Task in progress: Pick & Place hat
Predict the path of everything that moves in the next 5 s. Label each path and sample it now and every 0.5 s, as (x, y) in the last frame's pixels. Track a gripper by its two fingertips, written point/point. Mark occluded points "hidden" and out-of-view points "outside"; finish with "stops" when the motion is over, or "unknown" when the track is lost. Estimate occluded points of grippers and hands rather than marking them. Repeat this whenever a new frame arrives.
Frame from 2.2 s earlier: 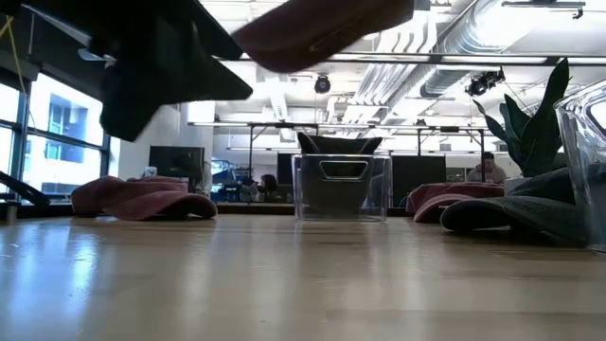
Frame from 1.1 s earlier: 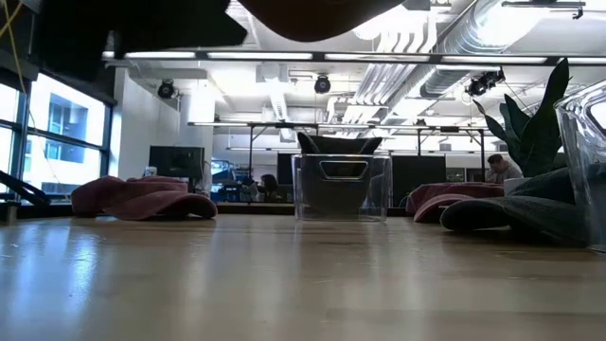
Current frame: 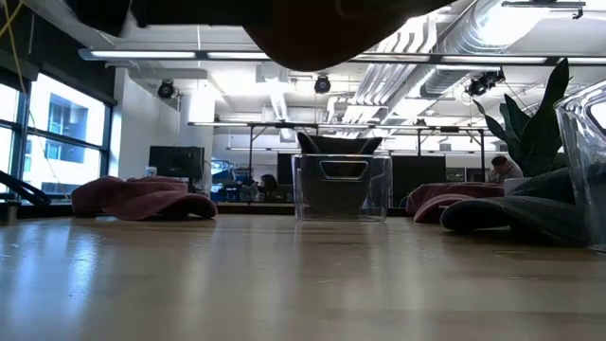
dusty red baseball cap: (341, 17) (341, 9) (348, 33) (313, 73) (275, 132) (260, 165) (285, 152) (318, 132) (343, 117) (352, 81) (359, 85)
robot's left gripper: outside/(270, 17) (251, 10)/(280, 16) outside (239, 66)/(239, 66) (221, 142)/(221, 142) (177, 164)/(177, 163) (198, 139)/(198, 139) (198, 148)/(198, 148) (214, 111)/(214, 111) (208, 95)/(208, 95) (212, 95)/(212, 95)
robot's right gripper: outside outside outside (351, 3)/(350, 20) (375, 39)/(376, 53) (383, 81)/(377, 86) (296, 138)/(297, 138) (341, 152)/(341, 152) (389, 173)/(389, 173) (421, 115)/(420, 115) (462, 123)/(449, 124)

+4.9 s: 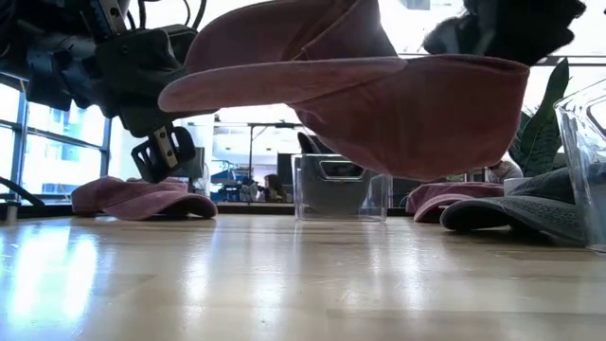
dusty red baseball cap: (358, 89) (366, 69) (369, 64) (370, 63) (370, 63) (347, 82) (409, 52) (561, 35) hidden hidden hidden
robot's left gripper: (211, 97)/(211, 97) (219, 88)/(219, 88) (221, 79)/(221, 79) (223, 78)/(223, 77) (224, 78)/(224, 78) (232, 125)/(227, 99) (208, 153)/(196, 121) (239, 80)/(213, 45) (246, 100)/(221, 72) (244, 103)/(219, 75) (243, 105)/(219, 76)
robot's right gripper: (458, 113)/(446, 115) (413, 115)/(404, 141) (438, 79)/(429, 110) (424, 95)/(421, 121) (394, 109)/(394, 114) (405, 70)/(406, 73) outside outside outside outside outside

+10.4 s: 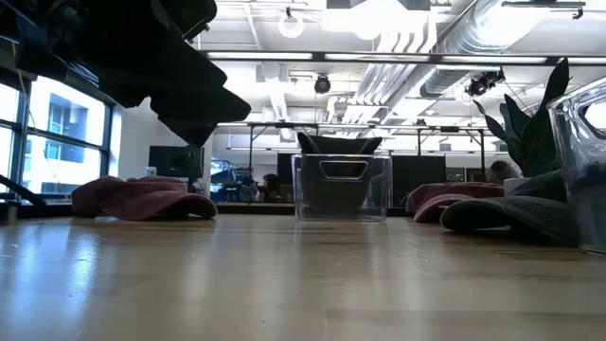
dark gray baseball cap: (535, 206) (535, 206) (535, 206) (535, 206) (535, 206) (491, 207) (456, 207) (450, 207) (447, 207) (436, 206) (420, 206)
robot's left gripper: (246, 110)/(224, 82) (247, 108)/(225, 79) (246, 109)/(225, 80) (250, 109)/(231, 82) (249, 112)/(229, 85) (251, 110)/(232, 84) (266, 101)/(252, 79) (321, 50)/(327, 47) (337, 26)/(346, 16) (340, 33)/(350, 22) (340, 33)/(348, 25)
robot's right gripper: outside outside outside (513, 9)/(497, 35) outside outside (453, 141)/(454, 143) (377, 86)/(377, 87) (437, 112)/(429, 114) (496, 209)/(466, 188) (469, 210)/(463, 205)

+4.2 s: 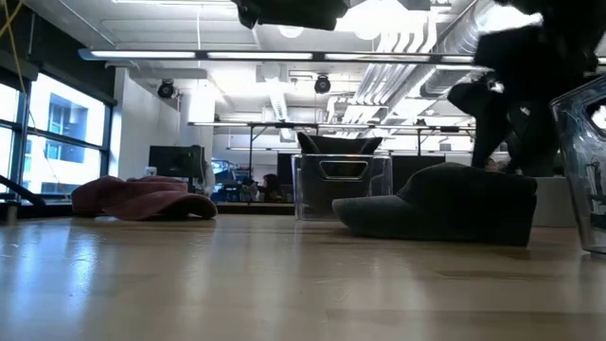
dark gray baseball cap: (447, 207) (428, 206) (420, 206) (420, 206) (420, 206) (414, 204) (379, 177) (402, 101) (380, 87) (296, 129) (268, 147)
robot's left gripper: (337, 25)/(346, 15) (341, 33)/(350, 21) (337, 35)/(345, 29) (331, 15)/(339, 11) (335, 14)/(342, 7) (335, 16)/(342, 8) (336, 13)/(344, 5) outside outside outside outside
robot's right gripper: (504, 175)/(475, 168) (487, 218)/(459, 196) (451, 189)/(449, 188) (403, 91)/(403, 91) (489, 190)/(463, 177) (470, 222)/(444, 191) (430, 166)/(427, 161) (375, 18)/(375, 18) outside (335, 72)/(335, 73) (363, 115)/(363, 115)

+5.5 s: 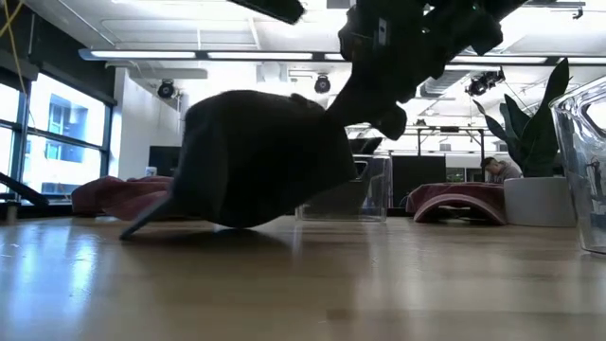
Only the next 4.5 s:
dark gray baseball cap: (254, 159) (266, 149) (279, 139) (298, 128) (327, 114) (311, 131) (292, 116) (292, 120) (292, 123) (270, 90)
robot's left gripper: (299, 22)/(304, 20) (345, 90)/(351, 113) (298, 40)/(309, 95) (285, 33)/(303, 82) (269, 1)/(296, 30) (244, 94)/(258, 98) (256, 42)/(257, 41) (285, 66)/(285, 66) (290, 56)/(290, 56) outside
robot's right gripper: (324, 123)/(324, 123) (326, 123)/(326, 123) (333, 123)/(333, 123) (365, 58)/(365, 58) (406, 25)/(406, 26) (377, 39)/(376, 43) (382, 4)/(376, 21) outside (380, 15)/(370, 36) outside

